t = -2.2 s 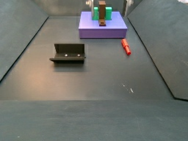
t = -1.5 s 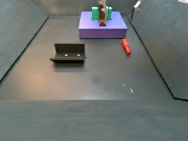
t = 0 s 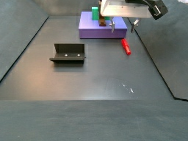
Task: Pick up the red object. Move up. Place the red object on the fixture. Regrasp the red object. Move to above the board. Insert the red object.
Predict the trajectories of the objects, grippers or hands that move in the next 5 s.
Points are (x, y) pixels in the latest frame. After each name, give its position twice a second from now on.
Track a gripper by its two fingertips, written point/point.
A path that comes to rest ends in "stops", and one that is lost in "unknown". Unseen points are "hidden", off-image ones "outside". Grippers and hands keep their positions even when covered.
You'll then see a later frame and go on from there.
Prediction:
red stepped peg: (126, 47) (126, 47) (126, 47) (126, 47) (126, 47) (126, 47) (126, 46) (126, 46) (126, 46) (127, 41) (127, 35)
gripper: (112, 31)/(130, 32) (113, 34)/(131, 35) (114, 39)/(131, 40) (114, 42)/(131, 42) (114, 42)/(131, 43) (115, 43)/(132, 43) (120, 42)/(127, 42) (120, 42)/(127, 42) (120, 42)/(128, 42) (120, 38)/(128, 38) (122, 31)/(130, 31)

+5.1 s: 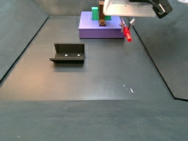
red stepped peg: (127, 34) (116, 34) (105, 33) (94, 31) (84, 28) (76, 29) (74, 40) (72, 45) stops
gripper: (120, 31)/(128, 31) (110, 30)/(118, 31) (98, 29)/(107, 30) (88, 27)/(97, 27) (77, 20)/(87, 20) (69, 21)/(79, 22) (66, 34)/(75, 34) (61, 38)/(82, 39) (61, 38)/(82, 38) (54, 34)/(76, 33) (56, 30)/(79, 31)

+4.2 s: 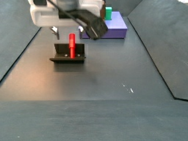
gripper: (58, 37)/(79, 37) (53, 30)/(77, 31) (59, 30)/(82, 32) (63, 28)/(87, 30) (60, 28)/(84, 29) (60, 32)/(82, 34) (61, 36)/(82, 37) (62, 39)/(83, 40) (63, 39)/(84, 40) (63, 39)/(84, 39) (69, 39)/(78, 39)

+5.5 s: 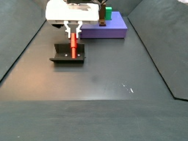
red stepped peg: (73, 45) (73, 45) (73, 45) (67, 15) hidden hidden hidden hidden hidden (103, 1) (102, 5)
gripper: (68, 39)/(78, 39) (67, 38)/(77, 38) (68, 38)/(77, 38) outside outside outside outside outside outside outside outside

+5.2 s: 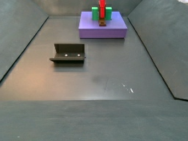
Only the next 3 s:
red stepped peg: (102, 6) (103, 9) (103, 11) (103, 12) (101, 13) (101, 15) (102, 19)
gripper: outside (97, 1)/(106, 1) (97, 4)/(106, 3) (97, 5)/(106, 5) (96, 6)/(104, 6) (96, 10)/(104, 9) (97, 14)/(105, 13)

